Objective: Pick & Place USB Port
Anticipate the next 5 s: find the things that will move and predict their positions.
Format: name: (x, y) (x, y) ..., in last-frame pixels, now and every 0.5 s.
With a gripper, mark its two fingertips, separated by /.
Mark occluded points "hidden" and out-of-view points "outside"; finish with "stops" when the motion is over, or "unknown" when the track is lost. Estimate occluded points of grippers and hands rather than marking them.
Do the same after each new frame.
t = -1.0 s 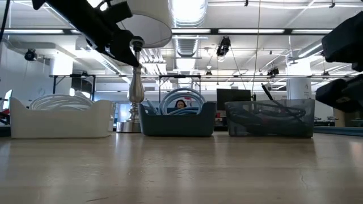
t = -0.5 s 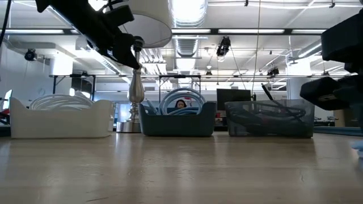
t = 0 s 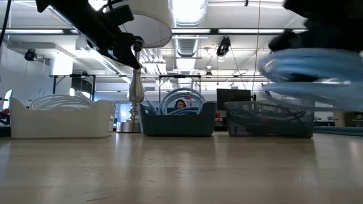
coiled light blue cable: (316, 79) (209, 58) (176, 91) (176, 99) (182, 99) (180, 105) stops
robot's left gripper: (132, 63)/(138, 65) (132, 63)/(138, 65) (132, 63)/(138, 65) (132, 63)/(138, 65) (132, 63)/(138, 65) (130, 52)/(136, 53) (109, 41)/(115, 40) (106, 33)/(103, 27) (95, 29)/(92, 22) (91, 27)/(86, 20) (90, 36)/(84, 30)
robot's right gripper: (291, 90)/(290, 90) (209, 48)/(209, 48) (187, 91)/(188, 91) (183, 89)/(188, 88) (185, 88)/(189, 86) (183, 85)/(188, 84) (199, 52)/(202, 53) (246, 35)/(245, 38) (293, 8)/(286, 13) (307, 14)/(300, 18) (322, 15)/(312, 19)

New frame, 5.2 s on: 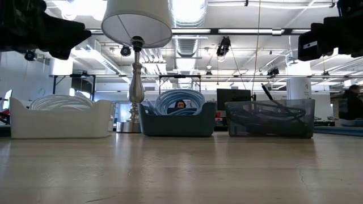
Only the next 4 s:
robot's left gripper: (90, 38)/(84, 33) (88, 59)/(82, 56) (88, 61)/(82, 58) (88, 61)/(82, 58) (88, 61)/(82, 58) (88, 59)/(82, 56) stops
robot's right gripper: (322, 23)/(312, 28) (322, 37)/(314, 40) stops

